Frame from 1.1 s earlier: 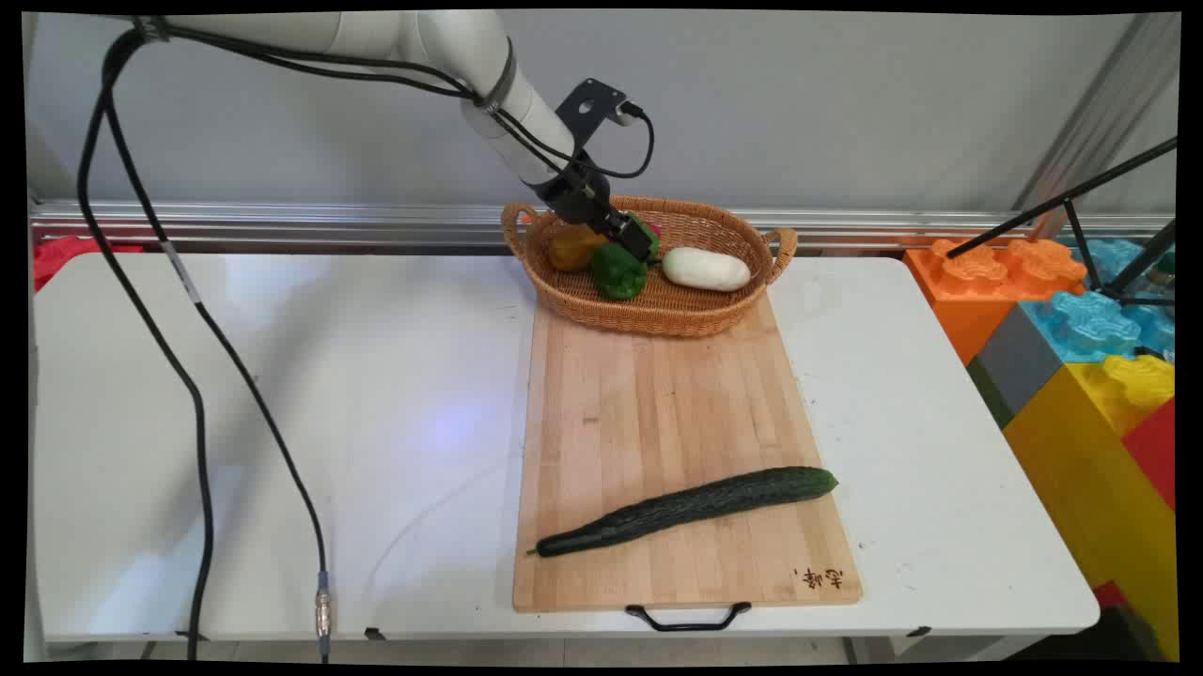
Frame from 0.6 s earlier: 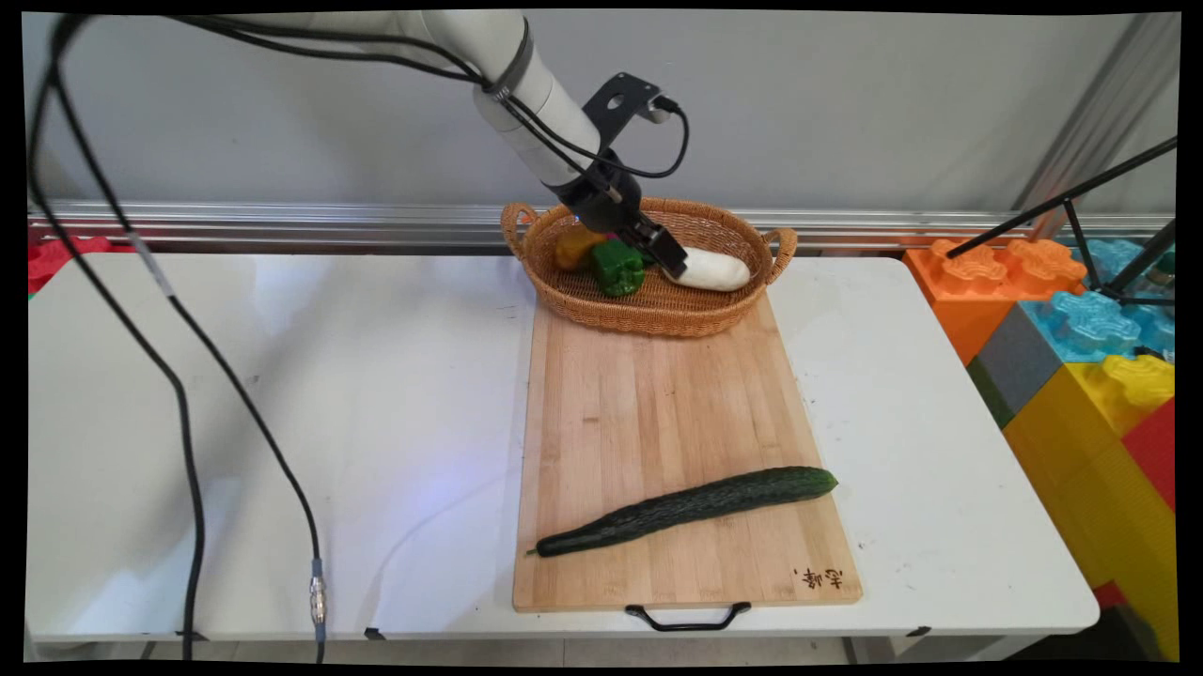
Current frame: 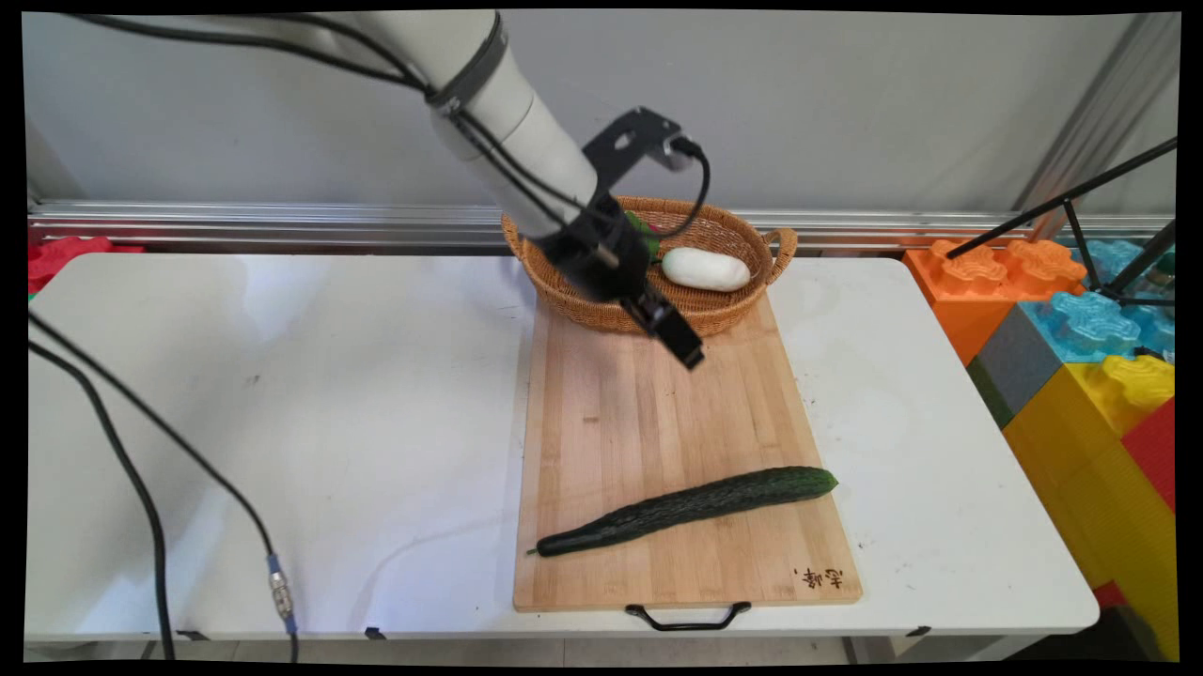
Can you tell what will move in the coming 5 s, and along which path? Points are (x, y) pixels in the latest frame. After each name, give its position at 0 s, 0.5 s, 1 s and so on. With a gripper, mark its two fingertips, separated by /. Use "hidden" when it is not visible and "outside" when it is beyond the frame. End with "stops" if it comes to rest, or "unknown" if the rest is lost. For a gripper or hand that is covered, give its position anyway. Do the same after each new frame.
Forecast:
long dark green cucumber: (690, 505) (690, 505) (690, 505) (690, 505) (693, 462) (699, 380) (704, 298) (698, 247) (687, 233) (686, 260) (684, 280)
black robot gripper: (694, 364)/(675, 340) (694, 454)/(677, 424) (684, 513)/(669, 479) (671, 533)/(657, 495) (669, 493)/(657, 456) (673, 406)/(662, 375) (677, 320)/(667, 294) (668, 265)/(660, 242) (653, 247)/(646, 226) (643, 274)/(638, 252) (635, 293)/(632, 270)

